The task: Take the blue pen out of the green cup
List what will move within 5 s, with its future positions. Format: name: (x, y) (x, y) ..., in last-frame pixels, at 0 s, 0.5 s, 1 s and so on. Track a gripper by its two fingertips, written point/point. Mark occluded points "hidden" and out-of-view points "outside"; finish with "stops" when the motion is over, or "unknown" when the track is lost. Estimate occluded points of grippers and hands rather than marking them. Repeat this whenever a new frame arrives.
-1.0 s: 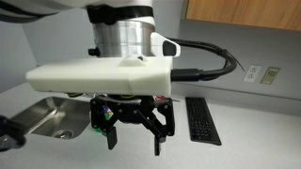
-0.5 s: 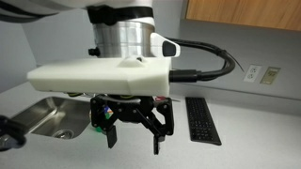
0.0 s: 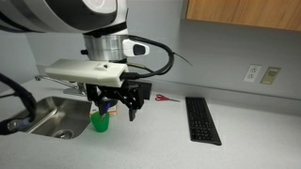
blue pen: (103, 115) (103, 115) (103, 115) (103, 116) (103, 116) (103, 116) (104, 113) (105, 106) (116, 107) (125, 128) (130, 128)
black robot gripper: (103, 115)/(132, 121) (97, 109)/(123, 114) (97, 108)/(122, 113) (99, 106)/(117, 110) (101, 107)/(113, 110) (104, 108)/(110, 110) (106, 104)/(109, 105) (108, 95)/(111, 96) (119, 95)/(122, 96) (130, 117)/(133, 117) (134, 114)/(139, 116)

